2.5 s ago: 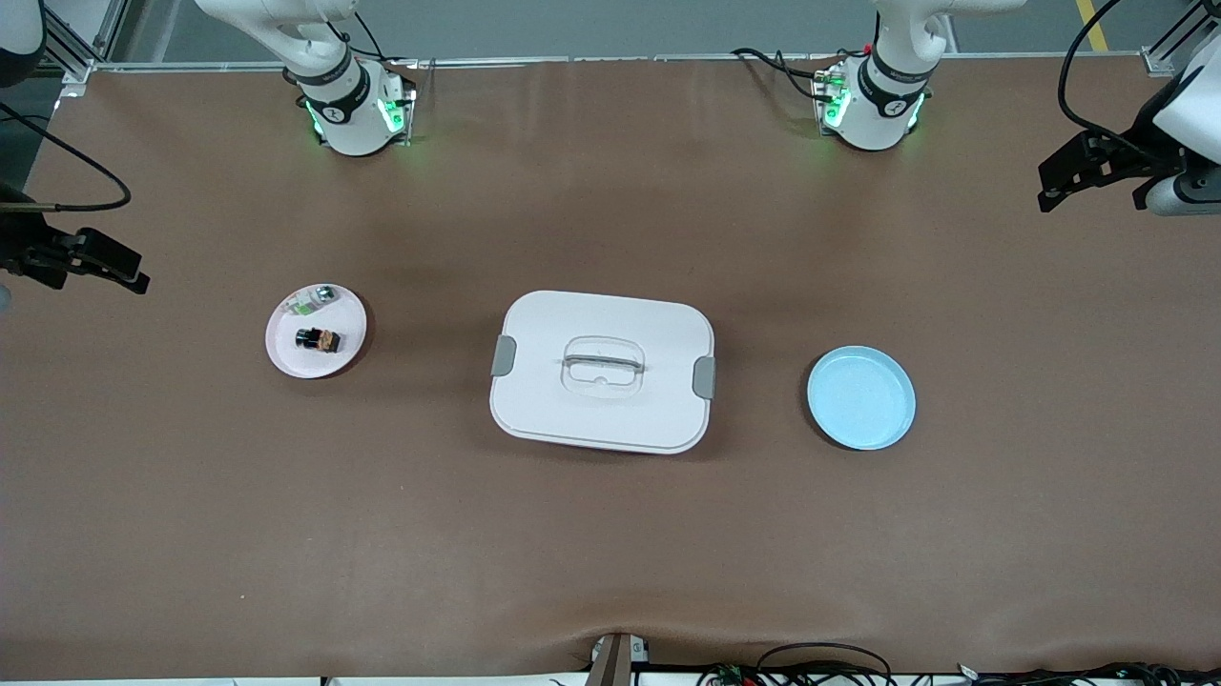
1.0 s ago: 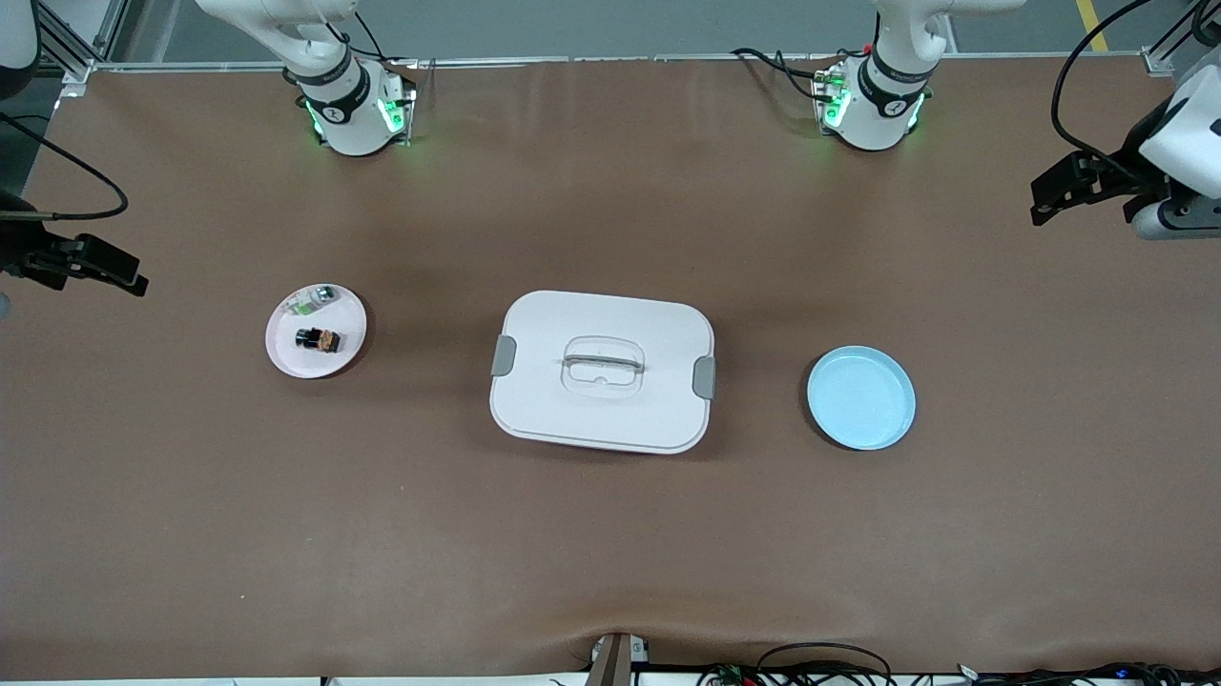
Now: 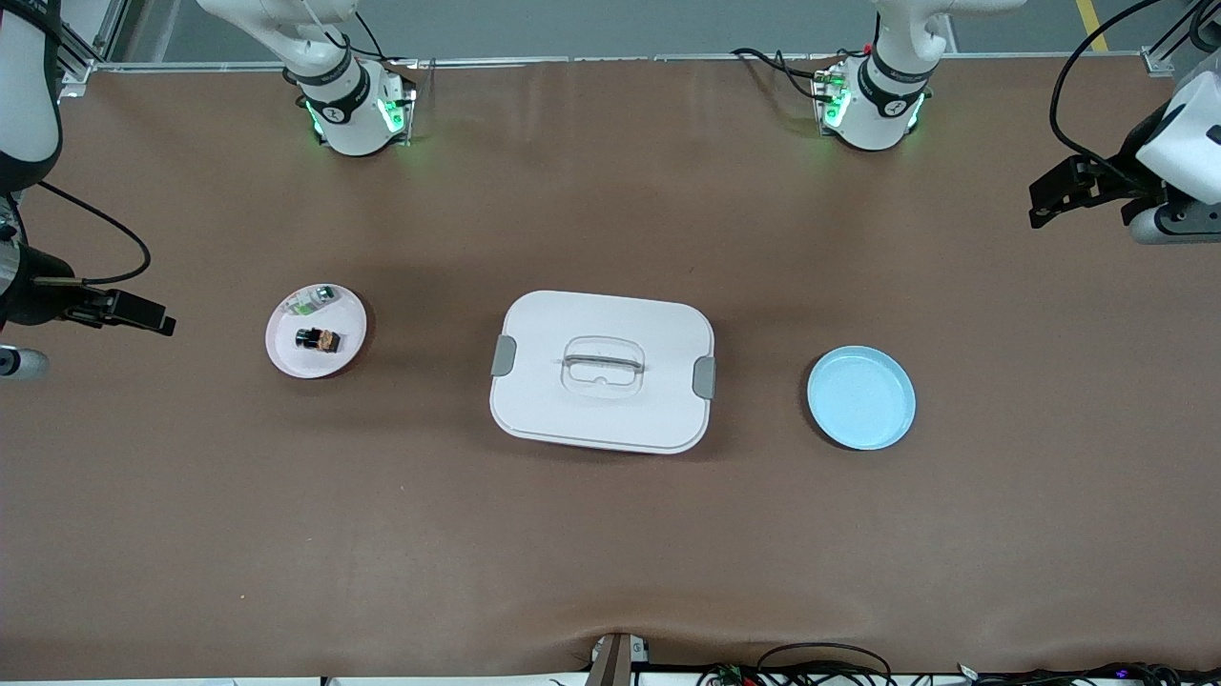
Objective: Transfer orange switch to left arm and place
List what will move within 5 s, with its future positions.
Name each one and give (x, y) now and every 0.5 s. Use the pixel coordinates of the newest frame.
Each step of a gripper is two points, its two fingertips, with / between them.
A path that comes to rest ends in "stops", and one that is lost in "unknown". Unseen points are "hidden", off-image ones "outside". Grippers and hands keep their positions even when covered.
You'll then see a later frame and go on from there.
robot's right gripper: (104, 321)/(169, 328) (123, 310)/(187, 317) (185, 321)/(242, 328) (215, 325)/(270, 331) (241, 335)/(293, 336) (257, 339)/(307, 342) (274, 336)/(321, 340) (286, 337)/(333, 340) stops

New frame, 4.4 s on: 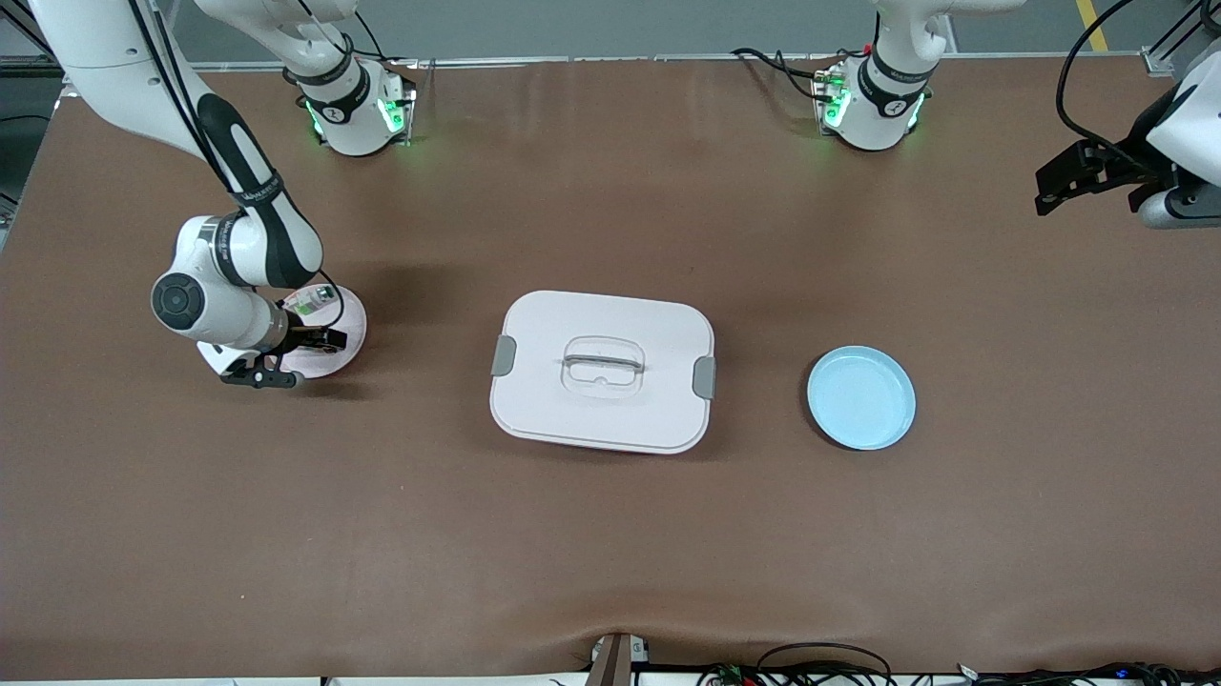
orange and black switch: (317, 339) (317, 339) (317, 339) (316, 329) (315, 318) (331, 291) (422, 247) (518, 235) (591, 244) (635, 256) (657, 262)
robot's left gripper: (1042, 208)/(1128, 205) (1042, 208)/(1128, 205) (1042, 208)/(1128, 205) (1041, 208)/(1126, 205) (1038, 210)/(1123, 207) (1030, 229)/(1114, 227) (995, 222)/(1070, 227) (932, 215)/(1001, 219) (842, 220)/(906, 227) (748, 236)/(803, 239) (703, 242)/(752, 245)
robot's right gripper: (292, 341)/(338, 345) (292, 341)/(338, 344) (299, 341)/(334, 345) (301, 341)/(335, 344) (298, 328)/(334, 330) (286, 282)/(330, 289) (389, 234)/(432, 251) (497, 216)/(534, 242) (579, 225)/(607, 260) (634, 241)/(655, 281) (654, 242)/(671, 284)

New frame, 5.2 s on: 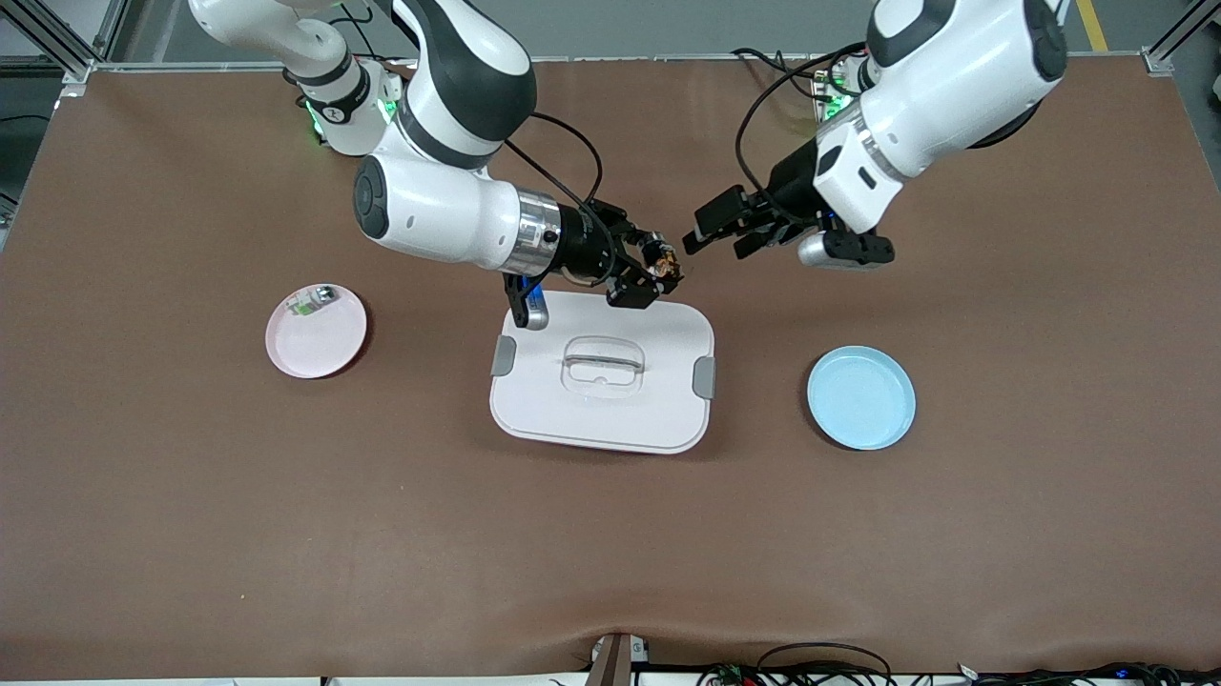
orange and black switch: (660, 263) (660, 263) (660, 263) (666, 267) (721, 308) (817, 353) (895, 387) (909, 403) (881, 405) (867, 403) (862, 401)
robot's left gripper: (688, 248)/(735, 252) (657, 261)/(698, 265) (639, 267)/(669, 270) (644, 270)/(663, 272) (699, 308)/(719, 310) (808, 353)/(831, 359) (878, 379)/(896, 393) (881, 388)/(894, 405) (867, 391)/(877, 408) (855, 392)/(864, 413) (857, 393)/(882, 439)
robot's right gripper: (655, 243)/(673, 285) (656, 243)/(674, 284) (657, 243)/(674, 284) (659, 243)/(677, 285) (658, 241)/(681, 295) (639, 245)/(663, 299) (542, 237)/(581, 282) (435, 245)/(482, 273) (273, 273)/(325, 282) (199, 287)/(259, 291) (103, 298)/(168, 302)

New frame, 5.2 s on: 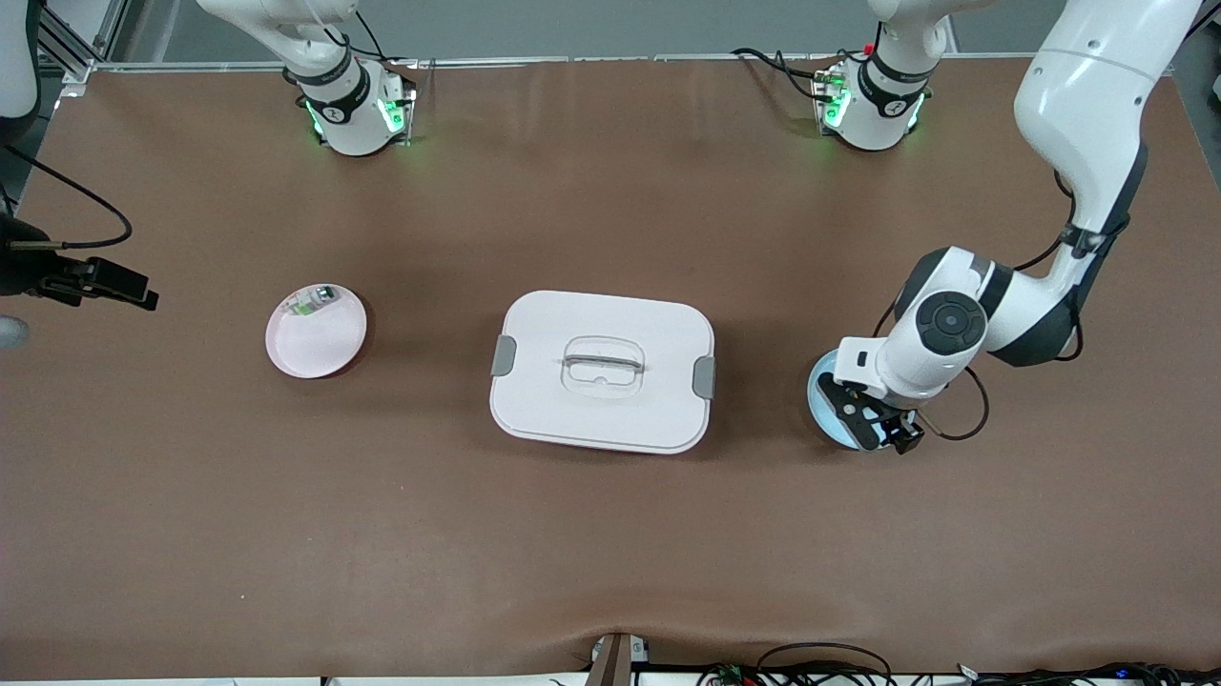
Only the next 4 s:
robot's left gripper: (853, 395)/(886, 440) (879, 399)/(934, 437) (909, 384)/(974, 396) (958, 368)/(1032, 370) (1027, 308)/(1110, 301) (1046, 240)/(1128, 230) (1037, 221)/(1121, 213) (1026, 216)/(1109, 213) (1027, 215)/(1109, 212)
robot's right gripper: (83, 299)/(153, 302) (61, 247)/(137, 249) (67, 214)/(142, 216) (56, 212)/(133, 214) (45, 225)/(122, 227) (47, 237)/(124, 240) stops

